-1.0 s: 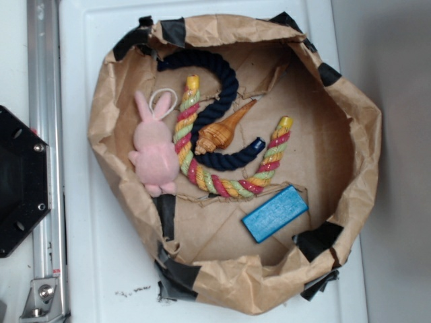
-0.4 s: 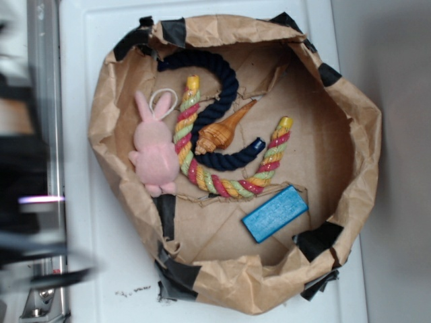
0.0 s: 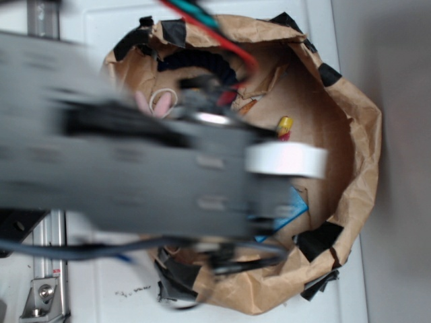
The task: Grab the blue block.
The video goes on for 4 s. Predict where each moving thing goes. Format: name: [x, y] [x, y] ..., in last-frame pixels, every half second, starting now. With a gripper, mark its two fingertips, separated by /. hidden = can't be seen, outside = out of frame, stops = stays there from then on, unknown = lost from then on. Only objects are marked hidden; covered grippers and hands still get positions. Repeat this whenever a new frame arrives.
blue block: [275, 214] hidden hidden hidden hidden hidden hidden hidden [224, 173]
multicolored twisted rope: [225, 155] [225, 155] [225, 155] [225, 155] [226, 156] [224, 157] [220, 157] [207, 154] [199, 151]
black robot gripper: [214, 128]/[215, 227] [270, 144]/[261, 232] [252, 152]/[244, 237] [277, 178]/[269, 254] [286, 182]/[296, 233] [280, 197]/[288, 229] [269, 208]/[275, 239] [246, 175]/[251, 209] [232, 155]/[236, 192]

